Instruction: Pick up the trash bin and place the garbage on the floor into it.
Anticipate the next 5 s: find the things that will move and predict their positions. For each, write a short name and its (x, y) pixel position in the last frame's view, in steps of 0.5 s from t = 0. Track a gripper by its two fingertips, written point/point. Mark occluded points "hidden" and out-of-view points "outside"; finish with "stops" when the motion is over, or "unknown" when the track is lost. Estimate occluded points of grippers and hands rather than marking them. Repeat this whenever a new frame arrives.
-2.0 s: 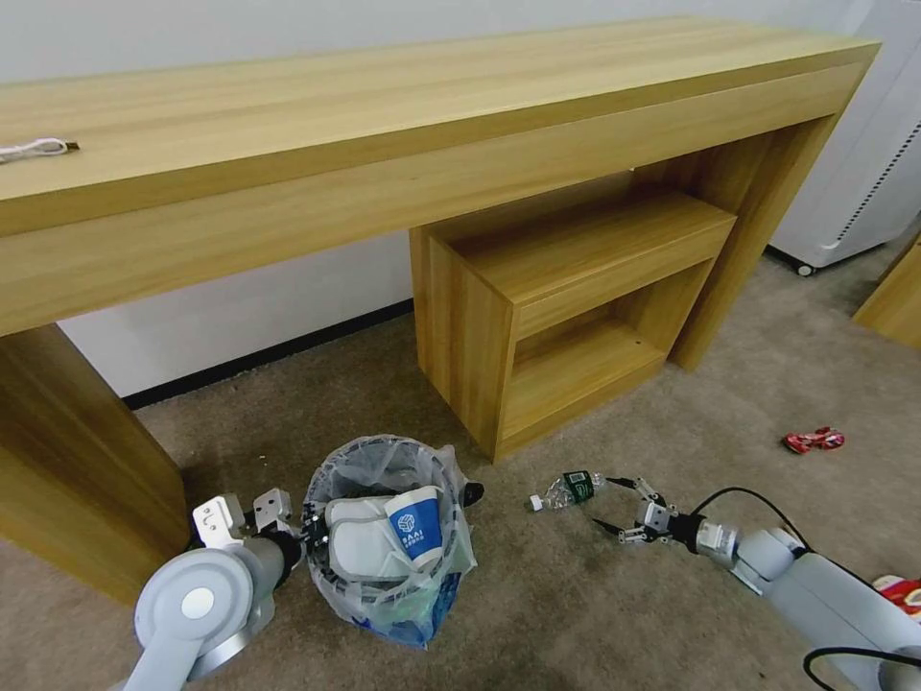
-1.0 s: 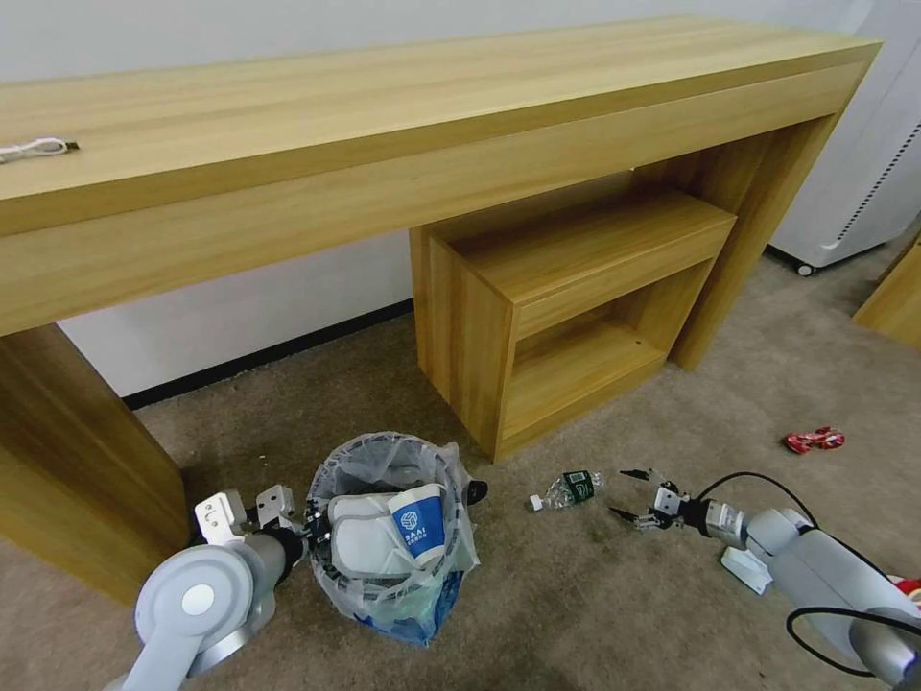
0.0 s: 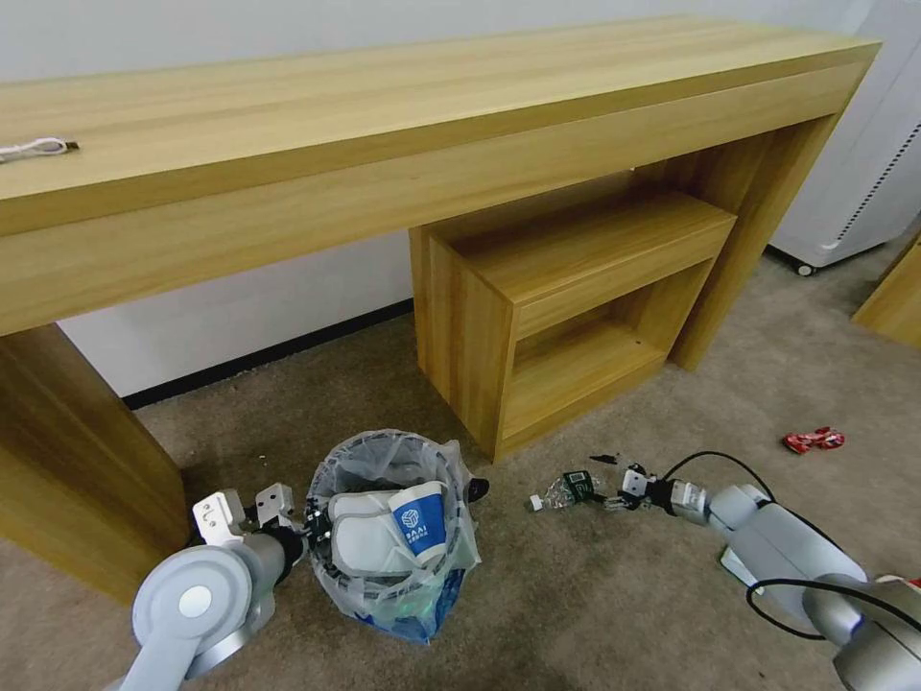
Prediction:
clear bottle with green label: (568, 489) (568, 489) (568, 489) (568, 489) (568, 489) (570, 491) (587, 502) (586, 503) (581, 503) stops
robot's right gripper: (593, 459)/(585, 493) (566, 478)/(562, 497) (579, 488)/(577, 502) (596, 458)/(592, 497) (584, 461)/(580, 508) (570, 475)/(568, 521) (591, 490)/(588, 535) (597, 491)/(594, 536) (592, 499)/(589, 531) (601, 493)/(597, 533) (613, 481)/(609, 528)

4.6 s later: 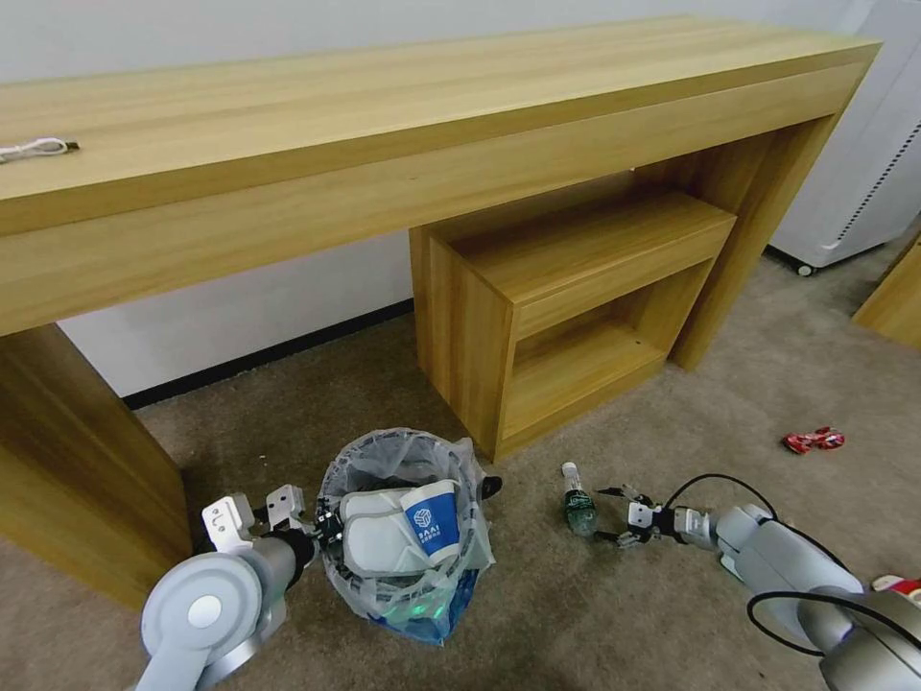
clear bottle with green label: (578, 502) (578, 502) (578, 502) (578, 502) (577, 505) (577, 505) (573, 506) (570, 508) (568, 508) (561, 503) (558, 501)
robot's right gripper: (604, 493)/(599, 533) (611, 475)/(607, 522) (604, 456)/(601, 502) (593, 448)/(591, 495) (573, 464)/(572, 514) (579, 472)/(579, 521) (575, 468)/(573, 519) (590, 473)/(583, 522) (589, 477)/(579, 525) (588, 491)/(575, 538) (589, 497)/(577, 538)

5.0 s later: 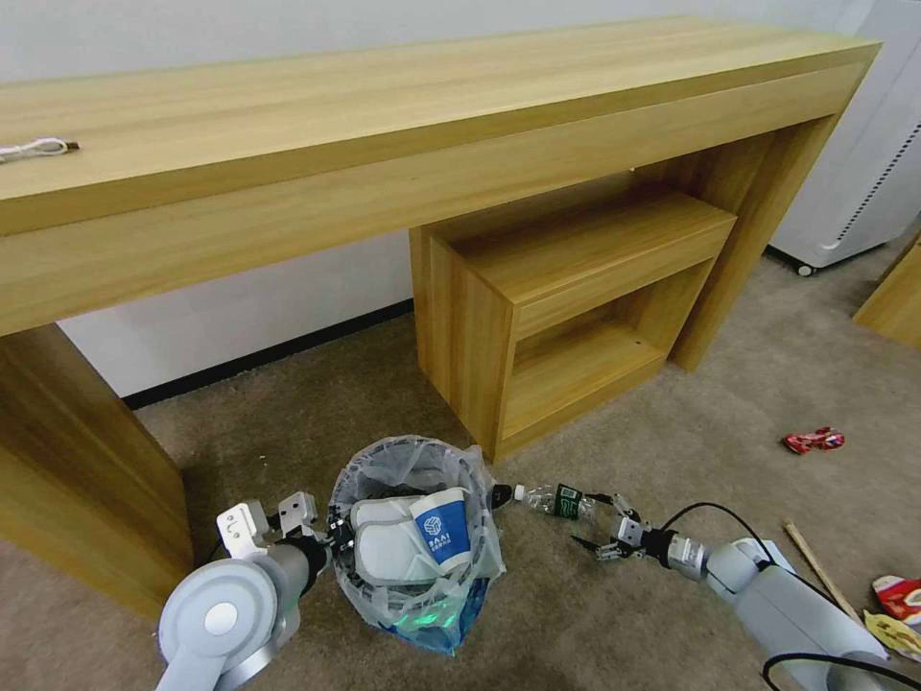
trash bin with plastic liner: (416, 541) (414, 544) (414, 544) (415, 542) (416, 542) (415, 544) (406, 552) (399, 561) (394, 567) (406, 564) (418, 561)
clear bottle with green label: (558, 501) (557, 501) (558, 501) (557, 504) (556, 505) (562, 502) (582, 491) (609, 449) (576, 394) (520, 382) (478, 396)
robot's left gripper: (356, 527)/(357, 526) (355, 529)/(355, 529) (355, 529)/(356, 529) (354, 529)/(354, 528) (356, 526)/(356, 526) (357, 528)/(357, 528) (348, 536)/(348, 535) (340, 540)/(341, 540) (337, 544)/(337, 543) (348, 542)/(348, 542) (361, 540)/(361, 540)
robot's right gripper: (589, 497)/(577, 538) (596, 491)/(583, 531) (596, 487)/(582, 526) (580, 487)/(567, 522) (569, 501)/(563, 515) (575, 504)/(573, 508) (596, 499)/(594, 503) (625, 450)/(622, 455) (597, 400)/(594, 405) (545, 390)/(543, 395) (504, 405)/(502, 411)

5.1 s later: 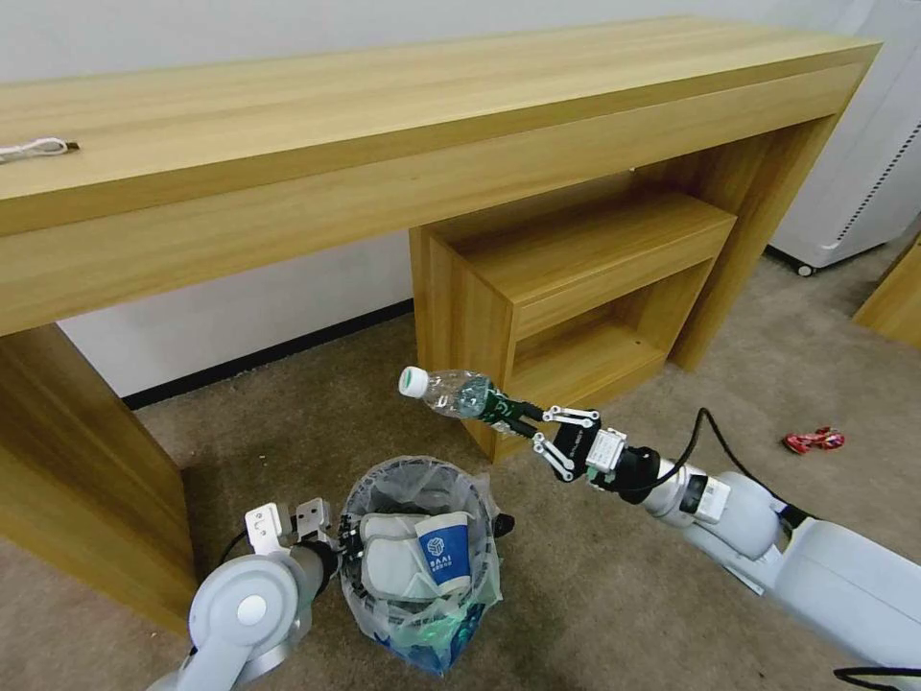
trash bin with plastic liner: (420, 560) (419, 542) (412, 530) (410, 529) (415, 529) (419, 534) (416, 537) (412, 541) (404, 532) (392, 518) (386, 510)
clear bottle with green label: (469, 399) (426, 429) (401, 456) (394, 484) (389, 502) (391, 523) (401, 538) (400, 541) (393, 533) (382, 522) (378, 515)
robot's left gripper: (363, 537)/(363, 537) (361, 521)/(361, 521) (354, 511)/(354, 511) (353, 509)/(353, 509) (357, 508)/(357, 508) (362, 513)/(362, 513) (360, 517)/(360, 516) (353, 521)/(353, 521) (345, 515)/(345, 514) (332, 497)/(333, 497) (329, 492)/(329, 492)
robot's right gripper: (496, 407)/(493, 413) (458, 436)/(455, 442) (439, 465)/(437, 471) (431, 490)/(430, 496) (423, 506)/(422, 513) (429, 501)/(420, 534) (449, 474)/(429, 548) (509, 386)/(467, 444) (669, 315)/(604, 337) (857, 331)/(772, 325) (886, 388)/(799, 372)

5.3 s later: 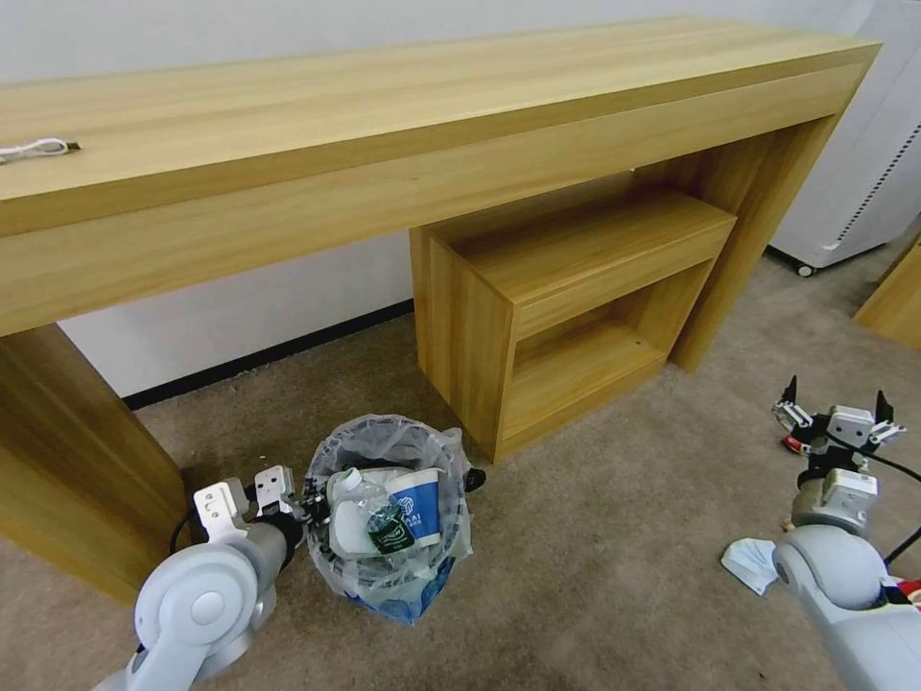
trash bin with plastic liner: (387, 515) (391, 522) (394, 529) stops
robot's right gripper: (882, 395)/(795, 379) (875, 397)/(788, 383) (879, 402)/(791, 387) (875, 401)/(788, 387) (855, 387)/(769, 377) (849, 392)/(764, 383) (843, 385)/(757, 378) (859, 386)/(770, 378) (860, 390)/(770, 382) (853, 390)/(766, 382) (853, 394)/(765, 385)

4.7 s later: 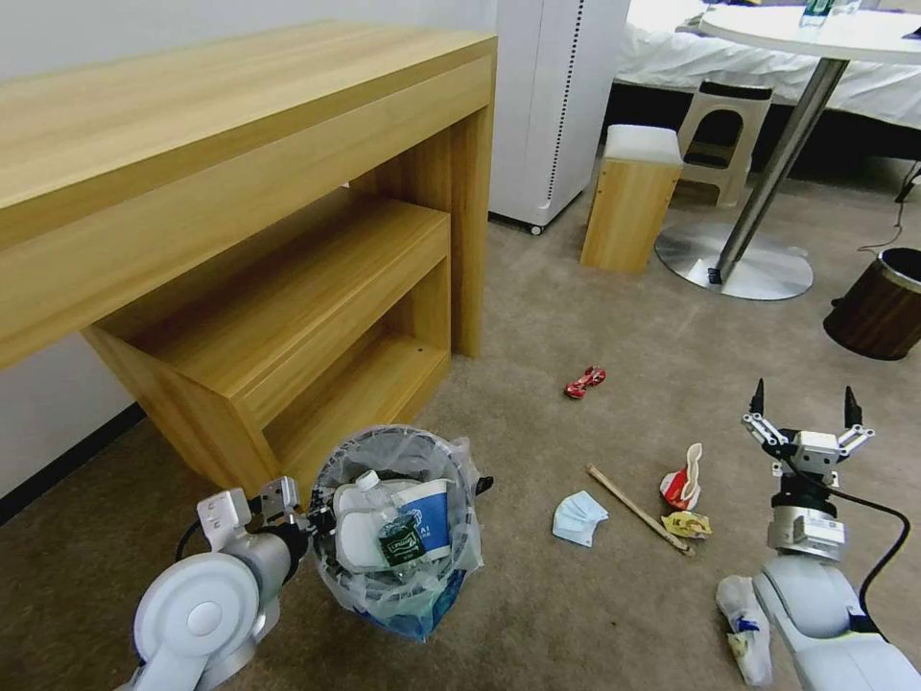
trash bin with plastic liner: (397, 528) (393, 532) (389, 536) (384, 540) (387, 546) (389, 553) stops
clear bottle with green label: (394, 527) (392, 530) (387, 533) (383, 537) (386, 543) (390, 548) stops
robot's left gripper: (337, 509)/(338, 509) (334, 511)/(334, 511) (331, 513)/(331, 512) (329, 518)/(329, 518) (330, 524)/(331, 524) (332, 531)/(333, 530) stops
robot's right gripper: (849, 391)/(761, 383) (859, 409)/(770, 401) (882, 467)/(790, 465) (816, 495)/(745, 516) (835, 568)/(780, 602) (838, 601)/(783, 635) (786, 603)/(731, 634) (775, 629)/(720, 657) (784, 631)/(728, 656) (777, 640)/(721, 664) (787, 639)/(730, 661)

